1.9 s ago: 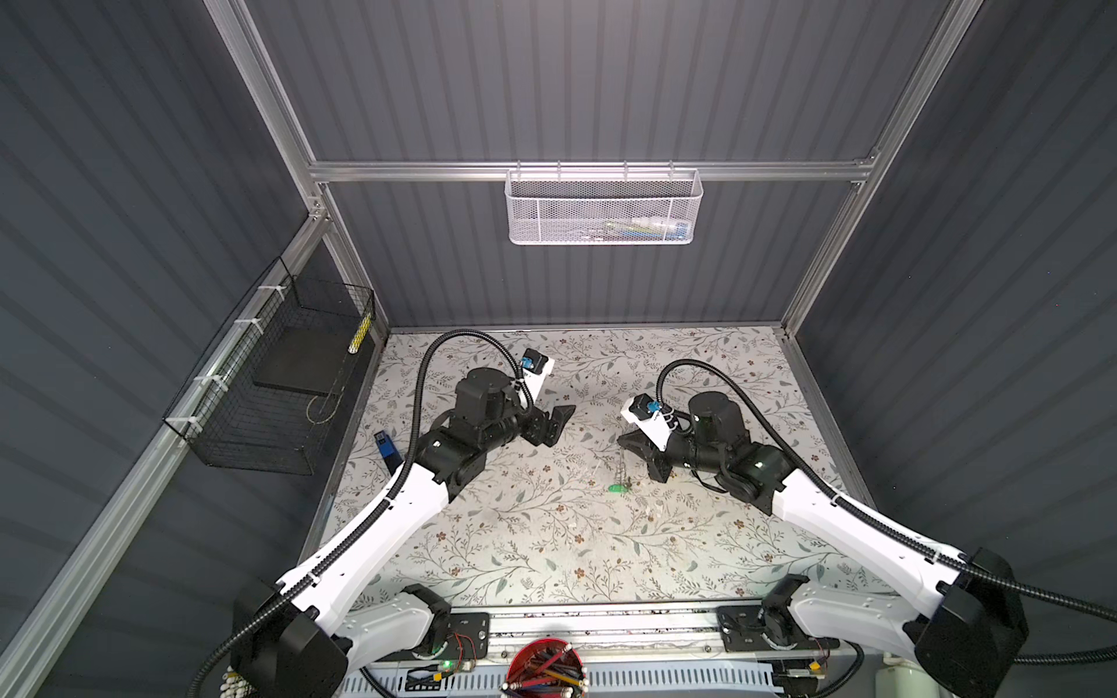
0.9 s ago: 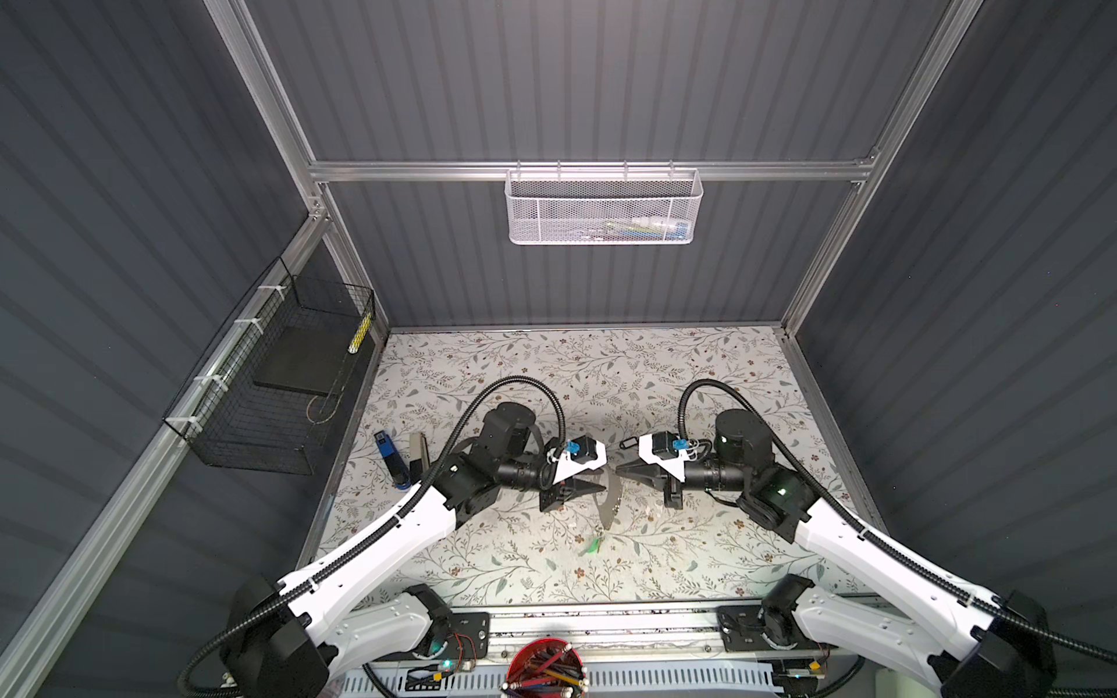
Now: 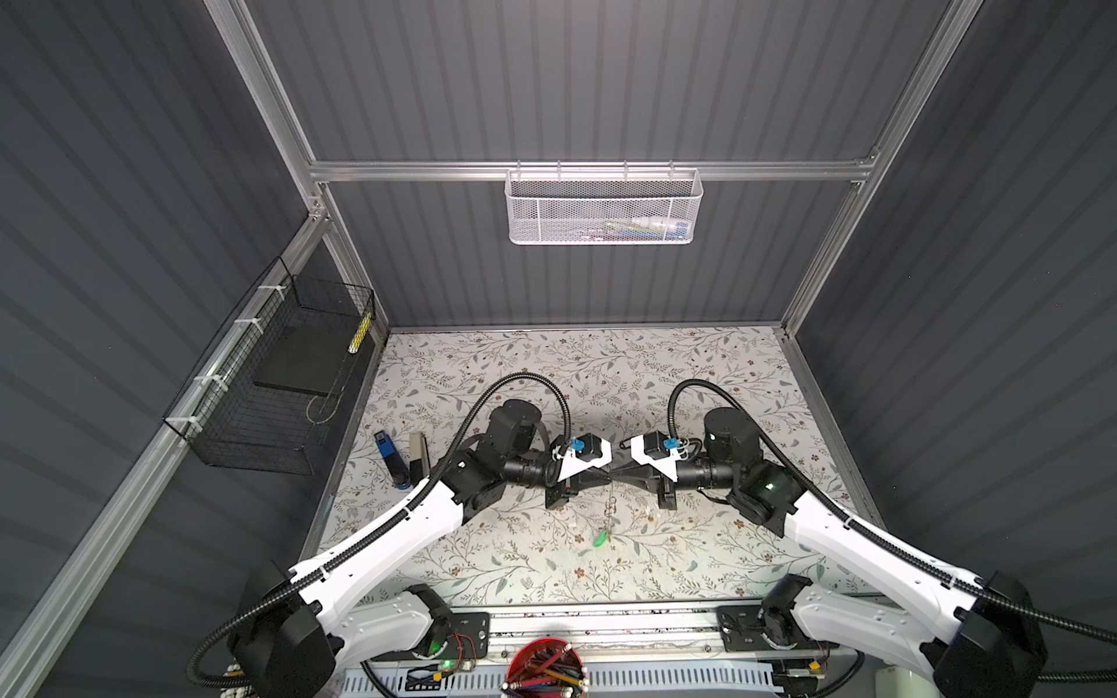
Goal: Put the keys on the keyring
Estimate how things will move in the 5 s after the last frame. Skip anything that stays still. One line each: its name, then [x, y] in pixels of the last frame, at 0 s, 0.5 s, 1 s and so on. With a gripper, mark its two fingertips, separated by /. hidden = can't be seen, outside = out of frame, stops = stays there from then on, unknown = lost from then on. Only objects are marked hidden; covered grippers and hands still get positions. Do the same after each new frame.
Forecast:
metal keyring plate: [611, 503] [611, 504] [614, 501] [617, 502] [619, 502] [621, 501] [623, 506] [624, 508] [628, 508] stops
key with green tag: [602, 536] [604, 537] [606, 536] [611, 536] [612, 537] [612, 537] [622, 539] [621, 538] [621, 542] [628, 541] [631, 543]
robot's left gripper: [610, 477]/[610, 481] [614, 478]/[614, 478] [621, 477]/[621, 477] [622, 479]/[622, 479] [613, 462]/[614, 481] [613, 448]/[614, 465] [625, 470]/[625, 484] [623, 474]/[623, 483] [626, 482]/[626, 482] [632, 479]/[632, 480] [637, 484]/[637, 484]
robot's right gripper: [610, 477]/[610, 477] [629, 484]/[632, 463] [632, 488]/[634, 476] [626, 480]/[627, 472] [629, 480]/[629, 480] [632, 480]/[632, 480] [629, 484]/[629, 484] [628, 486]/[628, 486] [634, 486]/[637, 473] [647, 496]/[653, 479] [638, 492]/[642, 478]

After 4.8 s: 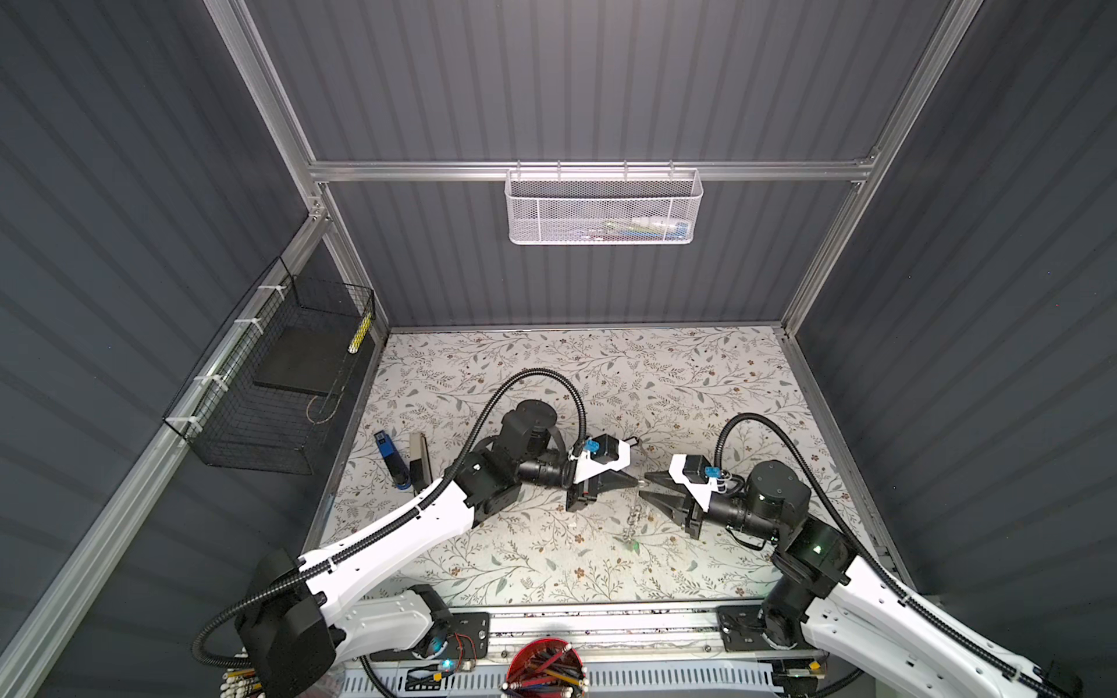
key with green tag: [632, 543] [629, 544] [627, 545] [624, 551] [621, 567] [603, 551] [604, 553] [610, 555] [602, 553] [644, 511] [639, 553]

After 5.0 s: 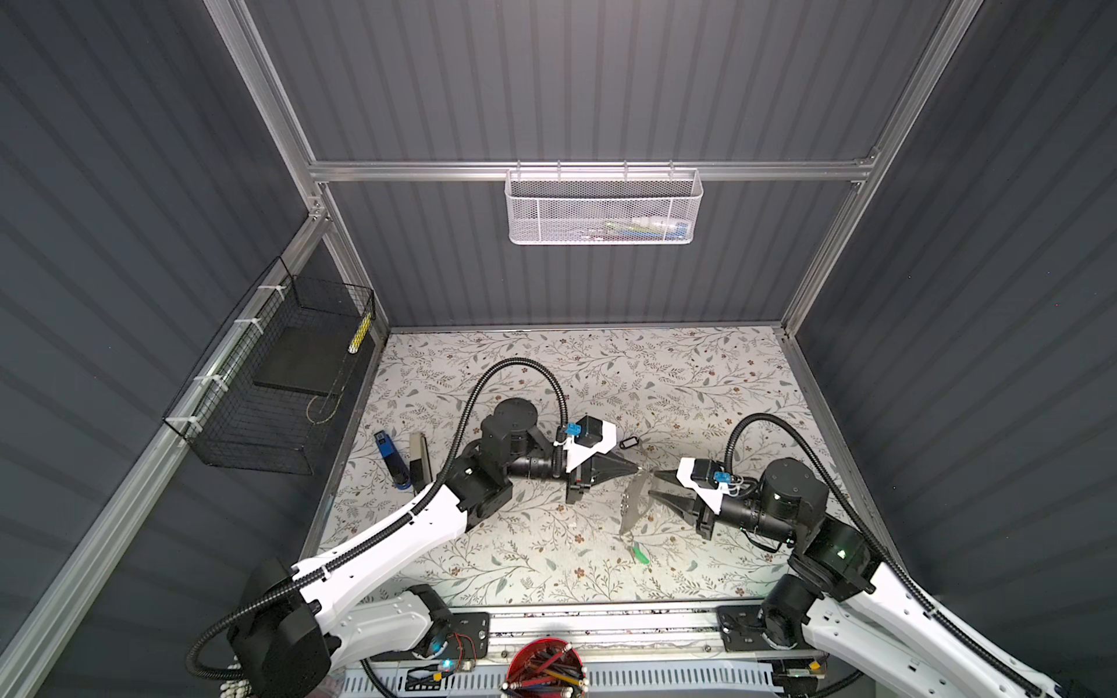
key with green tag: [639, 553] [629, 532] [620, 516] [623, 527] [627, 537] [629, 541] [633, 545] [628, 543] [629, 555] [630, 548] [630, 524]

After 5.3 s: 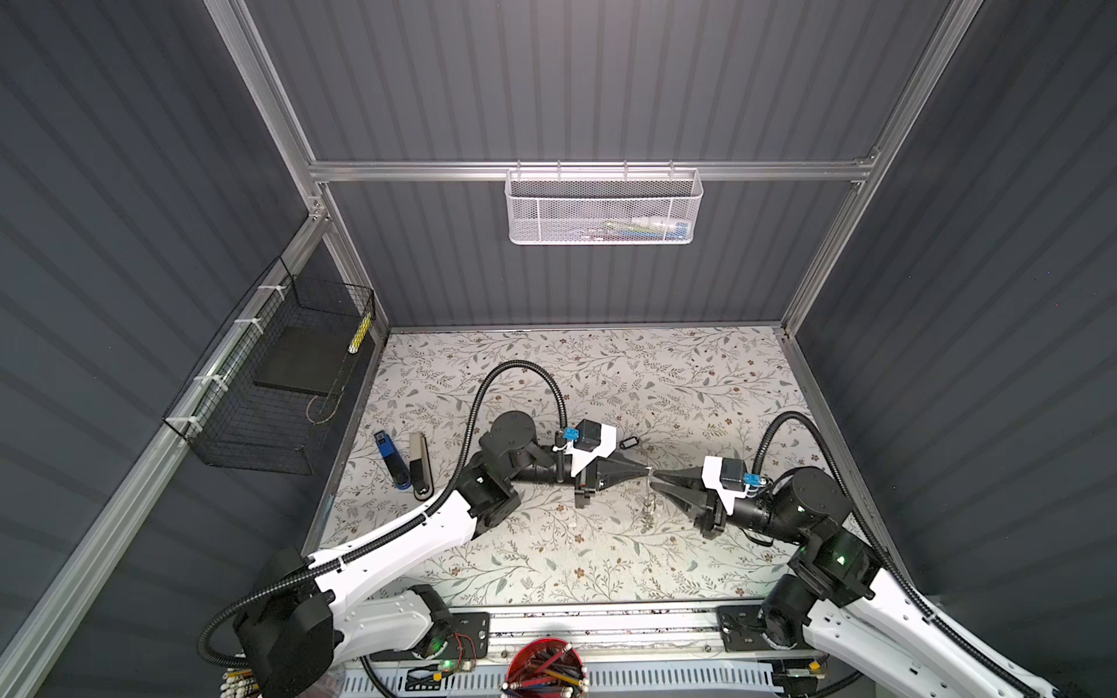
key with green tag: [642, 534] [600, 529] [650, 550] [643, 555] [637, 550] [631, 545] [634, 549] [634, 543] [619, 539] [632, 547] [637, 538]
robot's left gripper: [648, 471]/[648, 471] [649, 477]/[649, 477] [647, 476]/[647, 476] [641, 450]/[642, 475] [642, 475]/[641, 495] [639, 482]/[639, 483] [645, 489]/[645, 489] [650, 485]/[650, 485] [650, 487]/[650, 488] [645, 468]/[645, 497] [598, 414]/[622, 454]

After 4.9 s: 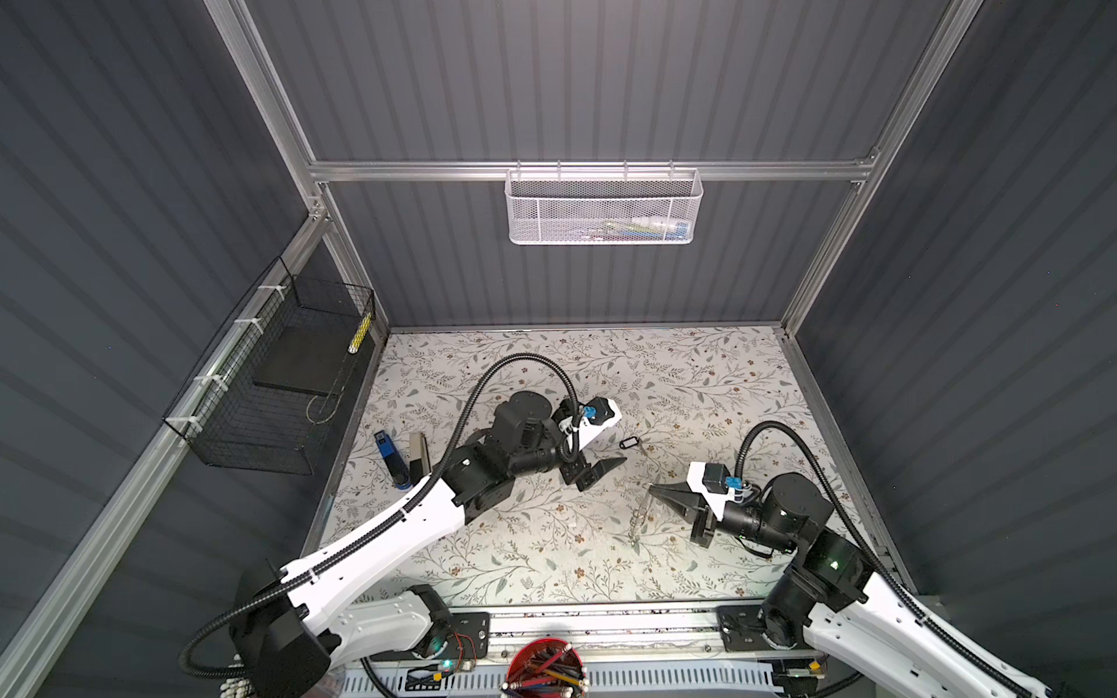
metal keyring plate: [642, 515] [668, 485] [705, 485] [694, 483] [685, 482] [683, 486] [681, 490] [676, 492] [675, 492] [675, 492] [666, 494]
key with green tag: [635, 543] [648, 510] [684, 522] [666, 515] [652, 510] [655, 512] [658, 515] [657, 516] [656, 517] [655, 517] [644, 517]
key with black tag: [630, 443] [630, 443] [630, 443] [622, 455] [615, 466] [609, 474] [602, 482] [602, 482] [602, 482] [602, 482] [616, 458]
robot's left gripper: [602, 416]/[624, 458] [608, 422]/[630, 450] [628, 412]/[645, 429] [615, 422]/[636, 435] [583, 452]/[605, 465] [586, 442]/[601, 457] [589, 460]/[598, 468] [592, 474]/[599, 481] [595, 478]/[597, 480] [598, 479]/[598, 479] [607, 450]/[607, 450]
robot's right gripper: [650, 488]/[650, 488] [694, 459]/[694, 459] [722, 461]/[722, 461] [710, 464]/[710, 464] [704, 465]/[704, 465] [699, 466]/[699, 466] [695, 468]/[695, 468] [692, 470]/[692, 470] [691, 471]/[691, 471] [690, 471]/[690, 471] [679, 473]/[679, 473]

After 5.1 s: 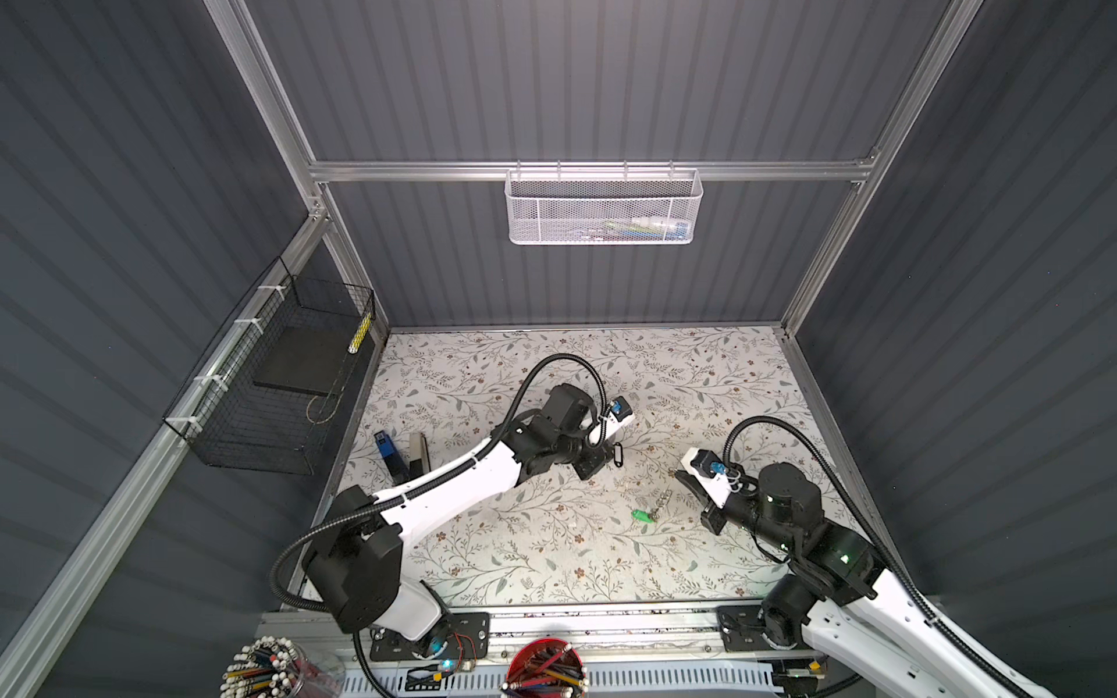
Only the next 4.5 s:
key with black tag: [618, 454] [641, 474] [657, 491] [662, 489] [667, 488] [664, 481] [656, 472] stops
robot's left gripper: [611, 448]/[612, 448] [636, 465]/[636, 465] [652, 481]/[652, 482] [654, 481]/[654, 481] [662, 484]/[662, 484] [659, 474]/[659, 474] [648, 463]/[648, 463] stops

